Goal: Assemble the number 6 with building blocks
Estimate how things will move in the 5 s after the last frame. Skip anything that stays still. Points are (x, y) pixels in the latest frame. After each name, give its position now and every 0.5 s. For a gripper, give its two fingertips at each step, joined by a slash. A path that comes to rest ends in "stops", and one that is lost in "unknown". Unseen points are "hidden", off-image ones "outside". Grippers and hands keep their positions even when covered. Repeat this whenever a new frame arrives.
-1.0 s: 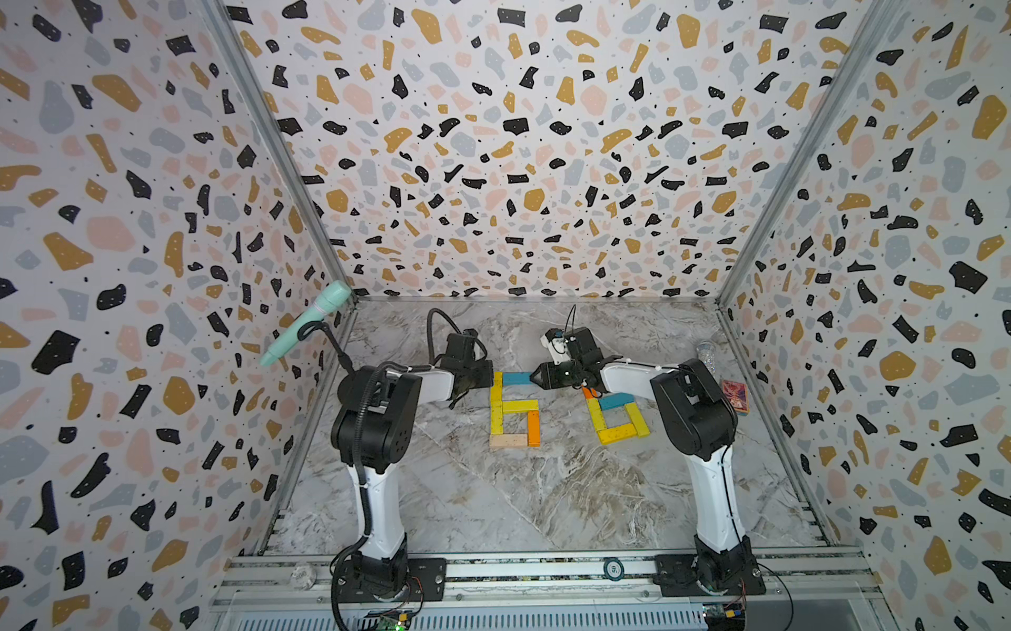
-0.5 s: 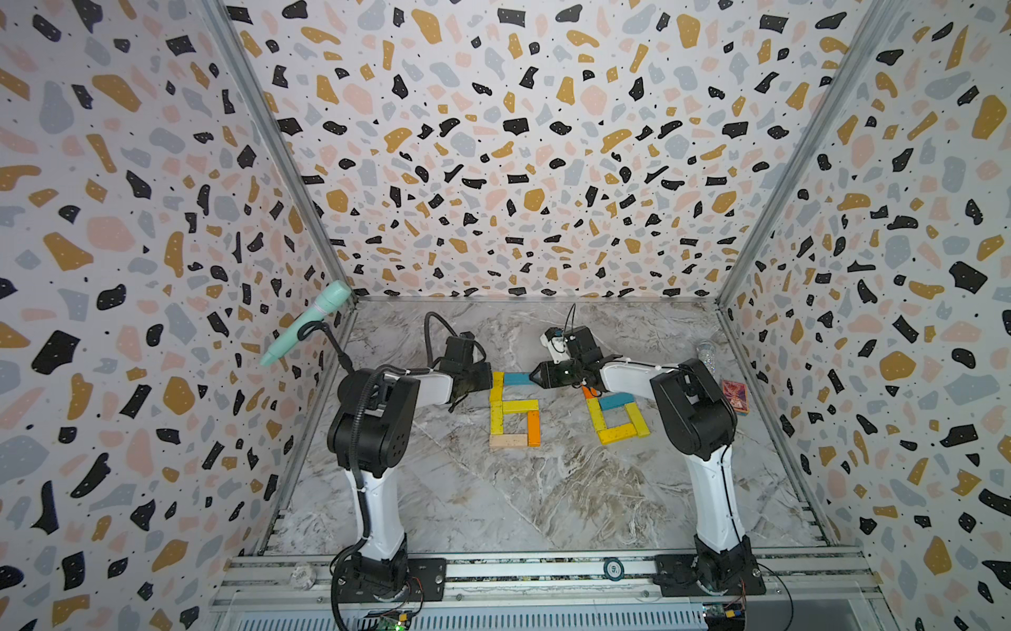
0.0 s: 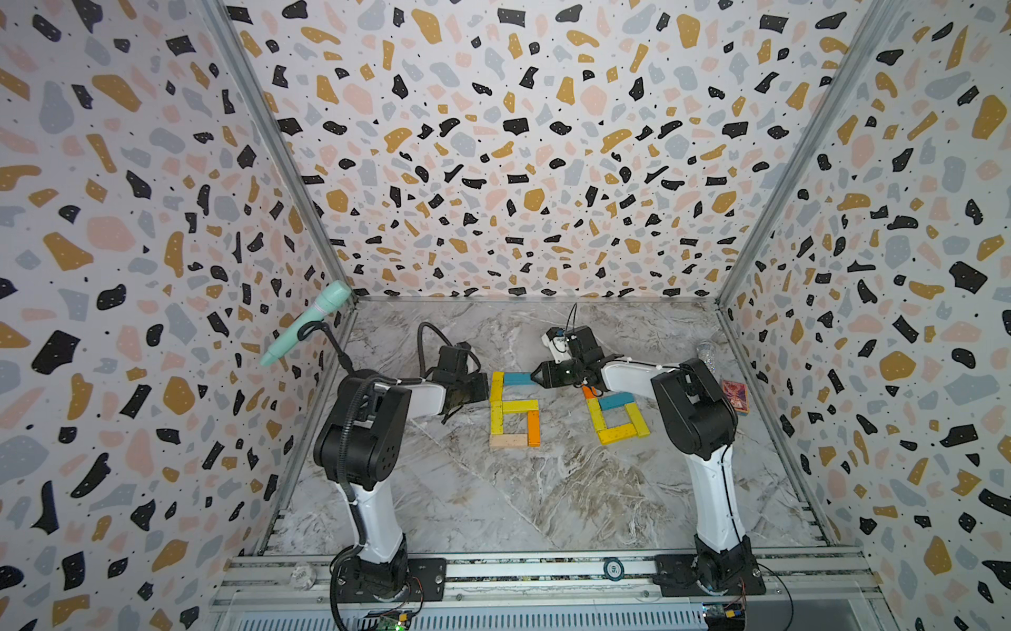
left gripper: (487, 385)/(487, 394) (487, 390)/(487, 399) (487, 391)/(487, 401) (487, 391)/(487, 401) (487, 392)/(487, 401) (488, 393)/(488, 403) (488, 395)/(488, 404) (488, 396)/(488, 405) (489, 397)/(489, 406) (476, 389)/(478, 400) (450, 376)/(455, 389)
right gripper: (532, 380)/(532, 374) (534, 380)/(534, 374) (536, 380)/(536, 374) (536, 380)/(536, 374) (536, 379)/(536, 373) (537, 377)/(537, 370) (537, 376)/(537, 369) (537, 377)/(537, 371) (538, 378)/(538, 371) (569, 374)/(569, 363) (621, 367)/(618, 347)

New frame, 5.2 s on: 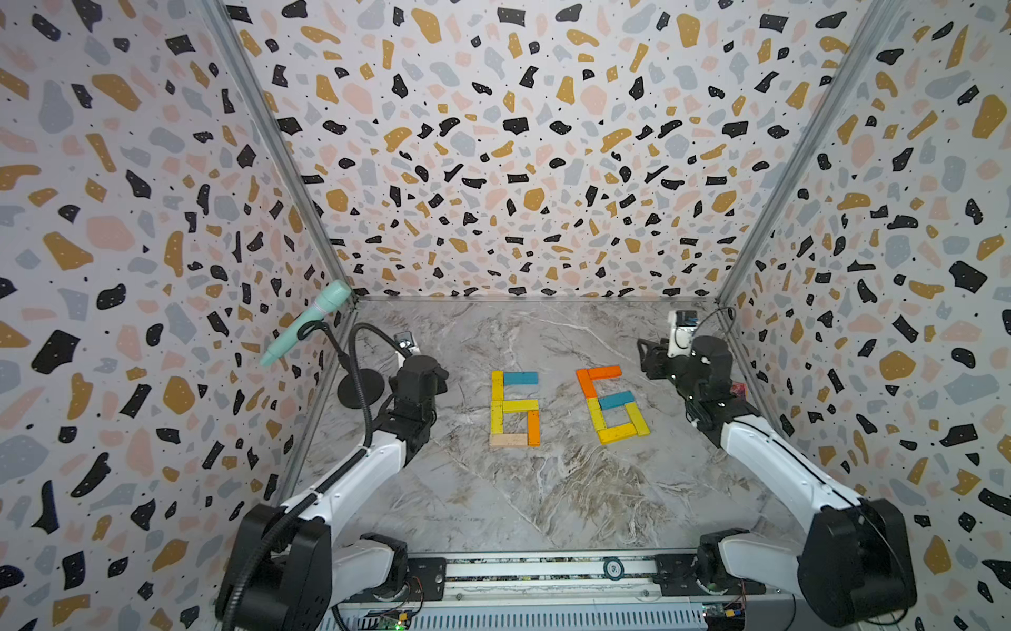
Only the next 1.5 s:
left gripper: (439, 371)/(445, 385) (394, 399)/(430, 401) (372, 406)/(419, 390) (374, 404)/(420, 388)
right gripper: (641, 364)/(638, 341) (664, 400)/(690, 389) (658, 393)/(710, 399) (652, 386)/(705, 394)

